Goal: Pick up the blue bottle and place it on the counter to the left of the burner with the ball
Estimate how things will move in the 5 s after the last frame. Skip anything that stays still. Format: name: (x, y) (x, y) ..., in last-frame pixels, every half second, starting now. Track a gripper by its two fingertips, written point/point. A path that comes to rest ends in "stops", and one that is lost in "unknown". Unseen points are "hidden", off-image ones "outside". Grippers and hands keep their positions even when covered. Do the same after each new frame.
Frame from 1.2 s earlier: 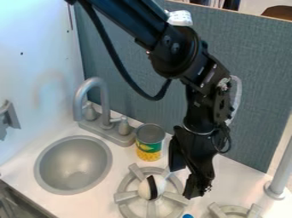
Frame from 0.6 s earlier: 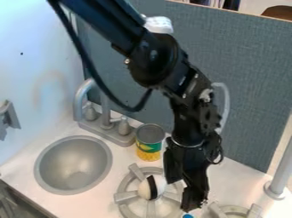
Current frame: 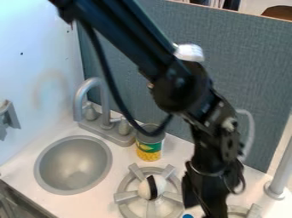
blue bottle: (188, 216) (188, 216) (188, 216) (188, 216) (187, 216) (173, 216) (133, 215) (106, 201) (96, 186) stops
black robot gripper: (189, 206)/(209, 216) (198, 215)/(222, 216) (190, 214)/(214, 216) (184, 216)/(203, 216) (186, 216)/(195, 216) (171, 216)/(180, 216) (131, 208)/(138, 214) (102, 186)/(109, 195) (93, 166)/(100, 175) (92, 162)/(100, 172) (87, 158)/(98, 170)

